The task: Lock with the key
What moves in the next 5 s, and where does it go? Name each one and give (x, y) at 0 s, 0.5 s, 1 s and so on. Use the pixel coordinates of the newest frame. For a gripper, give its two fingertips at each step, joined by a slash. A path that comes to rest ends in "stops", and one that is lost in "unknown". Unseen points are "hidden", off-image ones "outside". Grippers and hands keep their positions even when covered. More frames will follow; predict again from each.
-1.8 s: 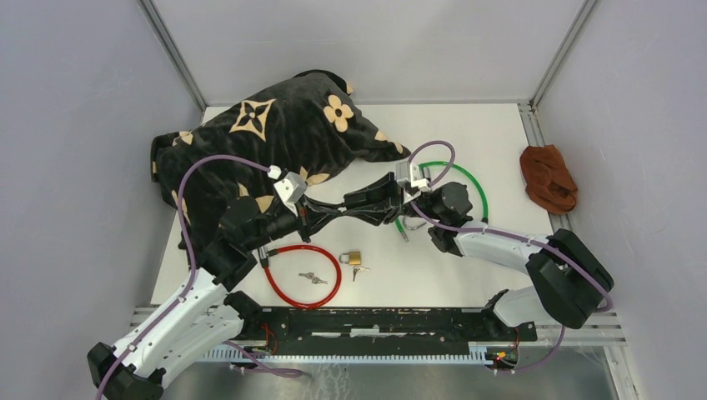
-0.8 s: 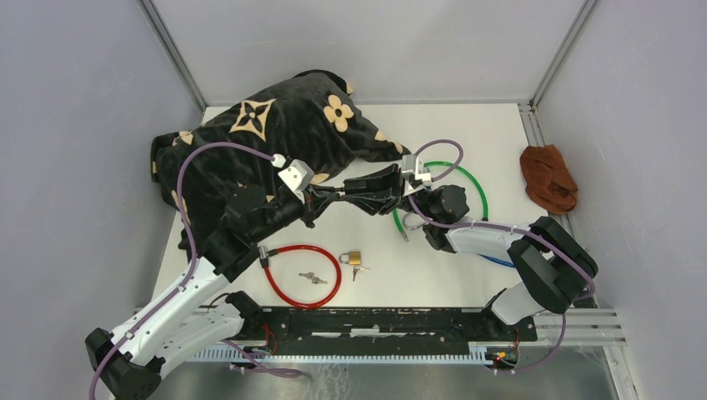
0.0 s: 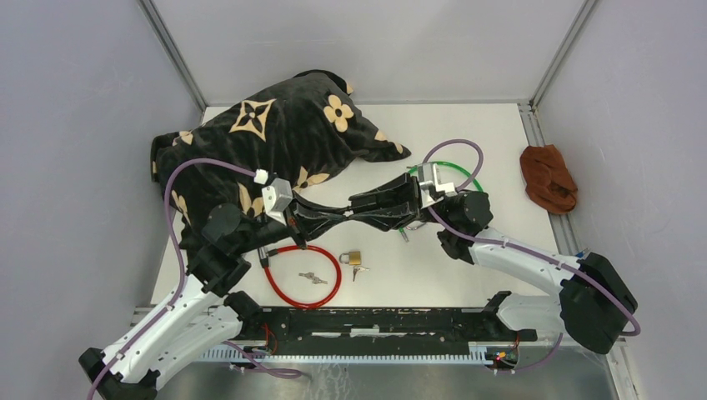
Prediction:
black padlock: (363, 207) (363, 212) (363, 218) (360, 222) (361, 222) (363, 222) (363, 222) (365, 219) (363, 220) (362, 226) (362, 229)
robot's left gripper: (347, 215)/(347, 215) (346, 214)/(347, 218) (346, 217)/(348, 223) (345, 224)/(347, 231) (347, 224)/(349, 235) (348, 219)/(350, 232) (351, 220)/(353, 234) (353, 225)/(353, 225) (347, 228)/(347, 228) stops
robot's right gripper: (349, 213)/(349, 198) (351, 214)/(350, 200) (349, 218)/(349, 204) (350, 223)/(349, 210) (353, 224)/(352, 211) (358, 221)/(358, 207) (358, 221)/(358, 207) (358, 222)/(358, 208) (361, 240)/(361, 200) (359, 238)/(357, 217) (358, 231)/(356, 220)

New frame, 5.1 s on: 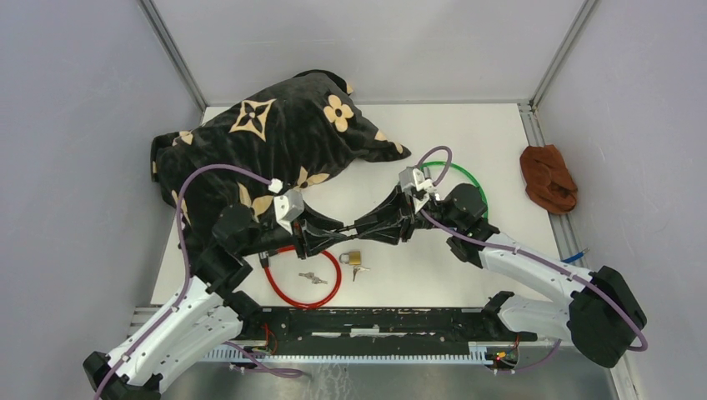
black padlock: (362, 230) (364, 226) (365, 223) (365, 219) (364, 211) (363, 207) (363, 204) (363, 208) (362, 213) (362, 220) (362, 225)
robot's left gripper: (344, 225)/(347, 235) (336, 211)/(341, 227) (343, 216)/(345, 221) (345, 222)/(345, 222) (344, 208)/(344, 208) (345, 211)/(345, 211) (348, 206)/(348, 206) (353, 225)/(353, 225) (344, 212)/(346, 216) (345, 218)/(346, 223) (347, 228)/(347, 229)
robot's right gripper: (359, 231)/(358, 220) (368, 222)/(366, 211) (365, 224)/(363, 212) (362, 222)/(361, 210) (358, 214)/(357, 202) (356, 218)/(355, 205) (354, 206)/(354, 193) (353, 210)/(355, 198) (353, 208)/(353, 196) (350, 214)/(350, 202) (349, 220)/(349, 208)

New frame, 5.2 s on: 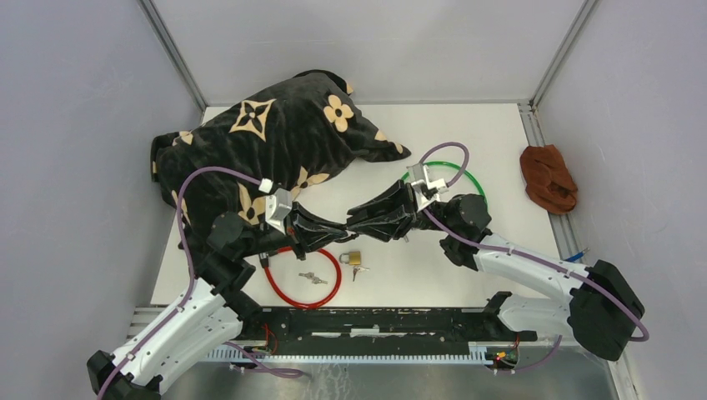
black padlock: (361, 227) (358, 227) (358, 230) (358, 231) (361, 231) (354, 235) (348, 237) (344, 227) (348, 220) (353, 215) (360, 190)
robot's left gripper: (348, 231)/(348, 231) (346, 231)/(346, 231) (346, 233)/(346, 233) (346, 234)/(346, 234) (332, 222)/(339, 244) (331, 231)/(337, 249) (332, 234)/(336, 248) (335, 236)/(335, 237) (340, 229)/(340, 229) (341, 229)/(341, 229) (335, 201)/(343, 218)
robot's right gripper: (349, 222)/(349, 210) (348, 232)/(348, 201) (354, 235)/(352, 213) (354, 232)/(353, 220) (359, 227)/(360, 216) (350, 233)/(350, 224) (344, 234)/(344, 226) (339, 225)/(339, 215) (342, 223)/(341, 210) (346, 223)/(344, 214) (351, 200)/(351, 192)

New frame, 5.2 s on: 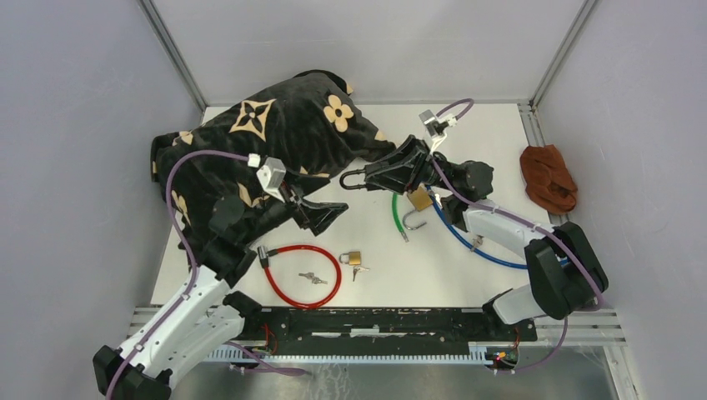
black padlock: (363, 178) (376, 172) (381, 177) (382, 183) (382, 185) (382, 182) (380, 172) (377, 161) (375, 152) (373, 144) (369, 154)
robot's left gripper: (330, 179)/(347, 202) (317, 197)/(336, 221) (328, 195)/(346, 216) (358, 177)/(362, 195) (365, 186)/(365, 188) (365, 183)/(365, 183) (365, 173)/(365, 173) (362, 162)/(362, 162) (363, 158)/(363, 158) (362, 146)/(362, 146) (364, 152)/(364, 152)
robot's right gripper: (366, 175)/(364, 168) (379, 167)/(379, 159) (383, 175)/(384, 166) (386, 180)/(386, 170) (381, 185)/(381, 174) (374, 185)/(374, 175) (370, 176)/(371, 166) (365, 164)/(366, 155) (363, 160)/(364, 150) (360, 150)/(362, 140) (361, 151)/(363, 140)

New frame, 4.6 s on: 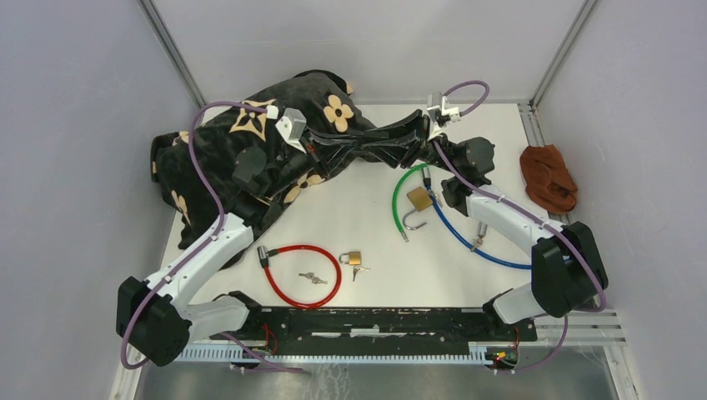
black padlock: (372, 141) (368, 159) (363, 177) (358, 189) (355, 195) (353, 206) (340, 202) (341, 214) (343, 223) stops
black-headed key: hidden hidden hidden hidden (374, 188) (371, 199) (410, 181) (381, 198) (374, 210) (361, 204) (353, 202)
robot's left gripper: (364, 145)/(364, 145) (363, 155)/(363, 155) (358, 183)/(359, 186) (356, 197)/(356, 197) (352, 208)/(352, 208) (350, 213)/(350, 213) (339, 209)/(339, 209) (330, 206)/(330, 206) (340, 213)/(336, 233) (334, 207)/(336, 238) (302, 203)/(328, 213)
robot's right gripper: (359, 147)/(361, 136) (362, 154)/(363, 143) (353, 178)/(352, 167) (349, 189)/(348, 178) (370, 200)/(369, 167) (373, 196)/(373, 195) (416, 178)/(416, 178) (386, 195)/(386, 195) (379, 211)/(379, 211) (366, 204)/(366, 204) (348, 200)/(348, 200)

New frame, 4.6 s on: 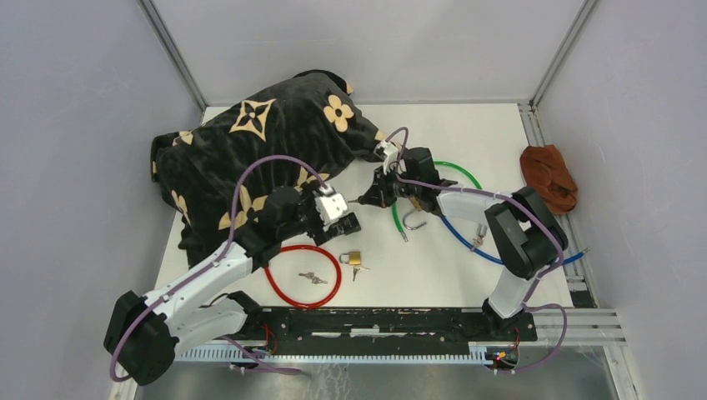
large brass padlock: (418, 207) (418, 207) (418, 207) (418, 207) (418, 207) (419, 209) (420, 219) (415, 235) (415, 235) (404, 240) (393, 228)
robot's left gripper: (324, 196)/(339, 224) (302, 206)/(327, 213) (302, 200)/(326, 207) (302, 202)/(325, 207) (300, 203)/(324, 208) (305, 204)/(326, 210) (370, 213)/(386, 228) (402, 232)/(414, 249) (412, 241)/(412, 241) (392, 242)/(392, 242) (377, 228)/(377, 228)
robot's right gripper: (362, 199)/(362, 199) (347, 200)/(349, 200) (369, 187)/(381, 178) (412, 200)/(430, 189) (412, 200)/(427, 188) (412, 199)/(424, 189) (413, 206)/(426, 197) (410, 221)/(422, 213) (410, 218)/(424, 209) (396, 213)/(404, 185) (389, 245)/(384, 217)

